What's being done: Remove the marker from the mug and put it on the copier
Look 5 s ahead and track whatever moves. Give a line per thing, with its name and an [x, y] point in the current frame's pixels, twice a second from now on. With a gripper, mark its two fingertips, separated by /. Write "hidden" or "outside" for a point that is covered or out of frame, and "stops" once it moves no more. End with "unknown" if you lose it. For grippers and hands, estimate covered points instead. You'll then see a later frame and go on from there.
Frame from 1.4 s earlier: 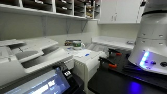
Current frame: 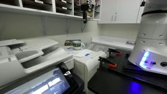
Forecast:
marker with orange-red cap: hidden hidden hidden hidden hidden hidden hidden [81, 34] [81, 37] [81, 45] [81, 54]
gripper: [85, 23]/[85, 23] [84, 25]/[85, 25] [81, 31]/[82, 32] [78, 37]/[80, 38] [78, 41]/[79, 42] [75, 43]/[77, 44] [75, 44]/[76, 45] [76, 37]/[77, 38] [77, 37]/[77, 37] [77, 44]/[78, 44] [78, 44]/[79, 45]

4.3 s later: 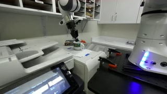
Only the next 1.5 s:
marker with orange-red cap: [80, 40] [81, 49] [81, 57] [81, 59]
gripper: [76, 42]/[77, 42] [78, 45]/[79, 45] [75, 41]/[76, 43] [73, 37]/[75, 38]

